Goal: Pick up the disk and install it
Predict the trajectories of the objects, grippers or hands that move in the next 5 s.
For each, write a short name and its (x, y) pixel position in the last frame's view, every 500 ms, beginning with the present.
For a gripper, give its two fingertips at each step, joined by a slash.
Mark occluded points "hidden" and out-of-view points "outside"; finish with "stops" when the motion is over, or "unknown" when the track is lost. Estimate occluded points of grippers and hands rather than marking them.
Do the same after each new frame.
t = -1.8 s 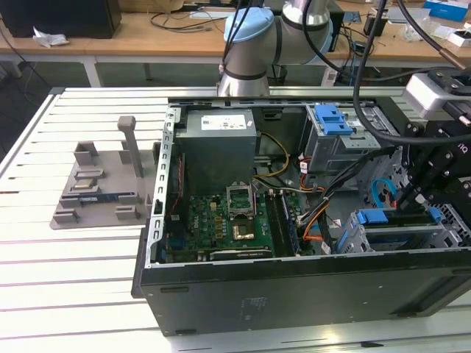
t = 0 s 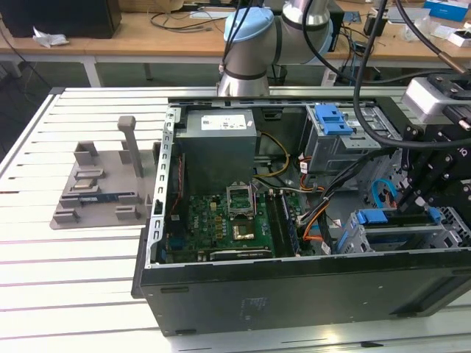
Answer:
black robot gripper: (397, 207)/(401, 213) (400, 205)/(403, 211) (399, 205)/(403, 211) (398, 205)/(402, 211) (398, 207)/(401, 213) (397, 208)/(401, 214) (397, 209)/(400, 215) (399, 205)/(403, 211) (404, 195)/(408, 201) (402, 198)/(406, 203) (398, 204)/(402, 210)

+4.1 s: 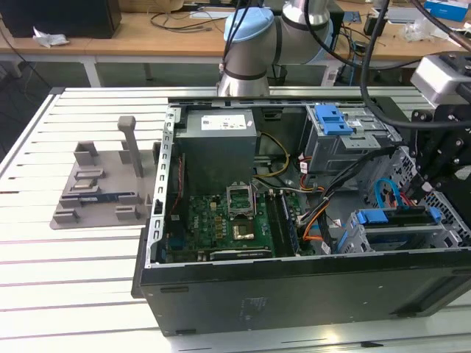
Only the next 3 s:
black robot gripper: (405, 193)/(409, 199) (401, 199)/(405, 205) (398, 204)/(401, 210) (397, 203)/(401, 209) (406, 191)/(410, 197) (413, 184)/(417, 190) (418, 179)/(422, 185)

